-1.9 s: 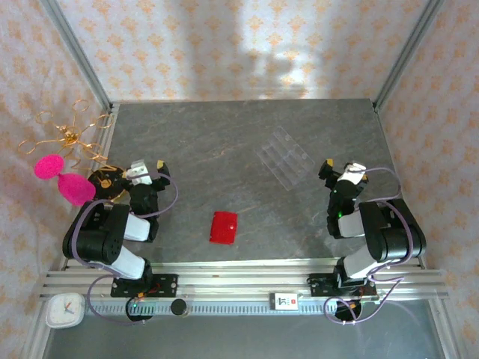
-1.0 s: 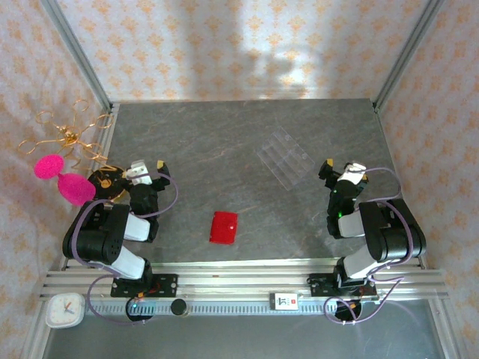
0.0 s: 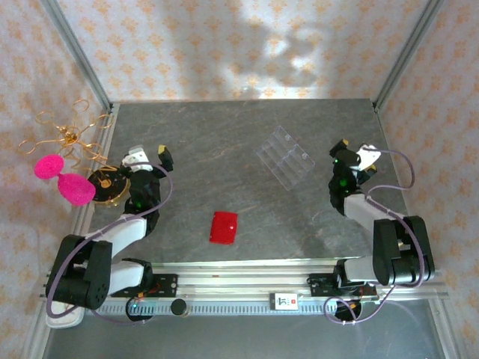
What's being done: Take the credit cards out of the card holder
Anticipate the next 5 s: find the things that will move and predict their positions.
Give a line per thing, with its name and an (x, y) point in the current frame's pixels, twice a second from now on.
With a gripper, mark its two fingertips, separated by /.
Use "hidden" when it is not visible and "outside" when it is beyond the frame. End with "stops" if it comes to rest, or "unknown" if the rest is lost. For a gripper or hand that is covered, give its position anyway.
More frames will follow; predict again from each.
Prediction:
clear acrylic card stand: (285, 158) (285, 158) (285, 158) (282, 156) (268, 156) (240, 163) (228, 165) (228, 165) (232, 165) (237, 165) (239, 163)
robot's left gripper: (132, 156)/(159, 147) (131, 154)/(148, 138) (160, 146)/(172, 137) (197, 147)/(205, 143) (203, 154)/(210, 150) (198, 156)/(207, 152) (192, 159)/(202, 155) (188, 163)/(200, 159) stops
robot's right gripper: (347, 144)/(368, 162) (332, 138)/(351, 154) (310, 141)/(325, 148) (303, 154)/(313, 156) (283, 157)/(283, 157) (244, 161)/(248, 157) (249, 153)/(261, 156) (244, 176)/(256, 182) (257, 166)/(262, 168) (265, 158)/(267, 158) (262, 155)/(273, 155)

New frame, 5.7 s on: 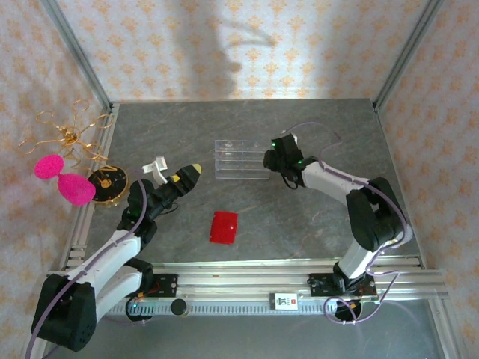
clear acrylic card stand: (242, 160) (239, 158) (238, 157) (239, 158) (241, 163) (243, 170) (245, 176) stops
red card holder: (224, 227) (224, 227) (224, 227) (224, 227) (224, 227) (224, 227) (224, 227) (224, 227) (224, 227) (224, 220) (224, 213)
robot's left gripper: (189, 172)/(199, 166) (190, 173)/(200, 167) (190, 173)/(200, 167) (190, 173)/(200, 167) (191, 173)/(201, 167) (191, 173)/(201, 167) (192, 177)/(202, 171) (207, 219)/(218, 216) (209, 226)/(214, 225) (213, 228)/(220, 225) (215, 216)/(224, 216)
robot's right gripper: (268, 158)/(279, 160) (267, 151)/(275, 152) (264, 151)/(274, 152) (263, 149)/(267, 149) (268, 157)/(268, 157) (273, 170)/(273, 170) (267, 168)/(279, 170) (234, 216)/(244, 214) (232, 223)/(241, 222) (234, 223)/(234, 223) (240, 205)/(240, 205)

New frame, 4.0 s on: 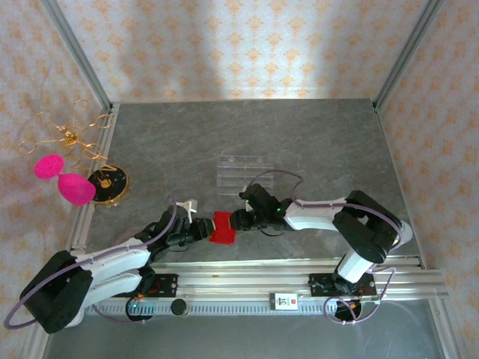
red card holder: (224, 227) (224, 220) (224, 213) (224, 206) (225, 197) (222, 198) (224, 200) (229, 206) (231, 206) (229, 205) (227, 203)
robot's left gripper: (209, 227)/(214, 225) (213, 228)/(220, 225) (215, 216)/(224, 216) (220, 209)/(222, 210) (221, 199)/(221, 199) (220, 200)/(220, 200) (221, 202)/(221, 202) (225, 208)/(225, 208) (227, 207)/(227, 207) (225, 206)/(225, 206) (222, 205)/(222, 205)
robot's right gripper: (232, 223)/(241, 222) (234, 223)/(234, 223) (240, 205)/(240, 205) (234, 198)/(234, 198) (228, 186)/(240, 185) (232, 192)/(234, 192) (250, 192)/(250, 192) (246, 186)/(258, 185) (238, 199)/(246, 197) (242, 198)/(248, 197) (243, 203)/(247, 202)

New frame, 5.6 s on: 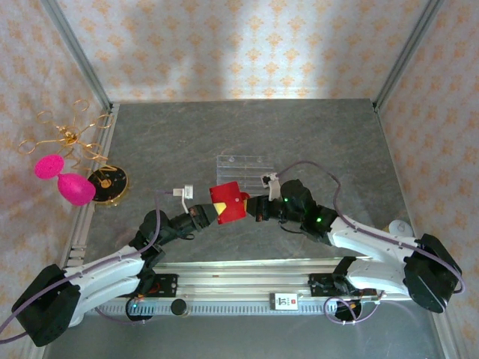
red card holder: (228, 203) (242, 217) (240, 219) (240, 218) (242, 218) (238, 218) stops
robot's left gripper: (224, 205)/(224, 205) (218, 218)/(225, 215) (214, 216)/(222, 214) (230, 213)/(234, 213) (233, 216)/(238, 216) (234, 215)/(238, 215) (223, 215)/(229, 214) (217, 220)/(223, 218) (221, 218)/(227, 216) (223, 216)/(228, 214) (211, 210)/(218, 208)
robot's right gripper: (244, 203)/(244, 203) (252, 214)/(252, 214) (251, 211)/(251, 211) (270, 219)/(272, 219) (266, 208)/(277, 209) (237, 208)/(240, 208) (254, 221)/(256, 221) (254, 221)/(256, 221) (253, 221)/(255, 221) (248, 220)/(250, 220) (232, 217)/(244, 214)

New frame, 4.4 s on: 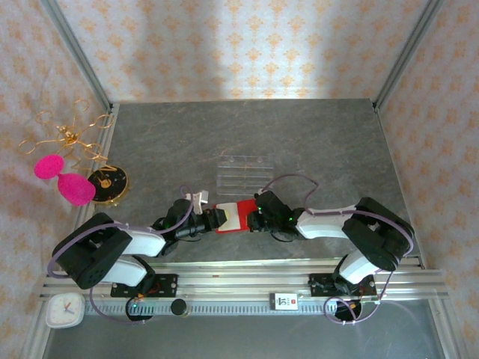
red card holder: (237, 216) (237, 216) (237, 216) (237, 215) (233, 217) (234, 217) (236, 219) (246, 222) (257, 229) (266, 235) (268, 237)
robot's left gripper: (224, 216)/(228, 214) (213, 209)/(220, 207) (205, 212)/(213, 209) (203, 214)/(211, 211) (207, 215)/(213, 214) (217, 218)/(217, 218) (220, 213)/(220, 213) (234, 215)/(234, 215) (257, 219)/(257, 219) (271, 234)/(273, 234) (278, 239)/(281, 239)
robot's right gripper: (249, 220)/(250, 220) (237, 219)/(247, 217) (220, 216)/(241, 210) (222, 219)/(239, 213) (230, 214)/(234, 213) (232, 214)/(233, 213) (232, 216)/(234, 215) (238, 213)/(250, 212) (260, 212)/(271, 214) (270, 209)/(282, 212) (278, 213)/(291, 216)

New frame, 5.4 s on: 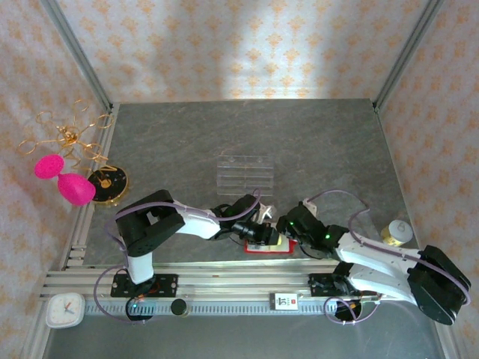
red card holder: (269, 238) (263, 235) (256, 231) (252, 229) (252, 228) (253, 228) (254, 227) (257, 227) (258, 227) (256, 227) (253, 228)
robot's left gripper: (278, 242)/(281, 242) (266, 228)/(269, 227) (237, 218)/(240, 217) (229, 225)/(235, 225) (233, 228)/(238, 228) (234, 226)/(240, 227) (240, 225)/(245, 225) (249, 222)/(250, 222) (249, 222)/(250, 222) (241, 222)/(245, 222) (233, 216)/(239, 216)
robot's right gripper: (281, 223)/(292, 227) (282, 226)/(282, 226) (272, 218)/(272, 218) (269, 217)/(269, 217) (269, 217)/(269, 217) (269, 217)/(269, 217) (269, 217)/(269, 217) (266, 216)/(269, 217) (271, 210)/(282, 213) (265, 216)/(275, 217) (262, 220)/(270, 220)

